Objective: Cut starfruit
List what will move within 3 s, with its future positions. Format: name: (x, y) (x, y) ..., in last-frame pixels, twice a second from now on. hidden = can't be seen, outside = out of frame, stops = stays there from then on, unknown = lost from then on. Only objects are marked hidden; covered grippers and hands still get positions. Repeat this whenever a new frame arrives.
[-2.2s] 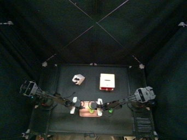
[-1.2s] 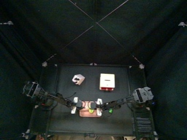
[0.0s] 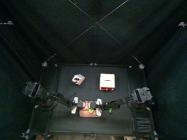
green starfruit half: (91, 108) (91, 108) (91, 108) (89, 107) (87, 106) stops
small knife: (88, 109) (88, 109) (88, 109) (88, 109) (88, 108) (88, 107) (88, 105)

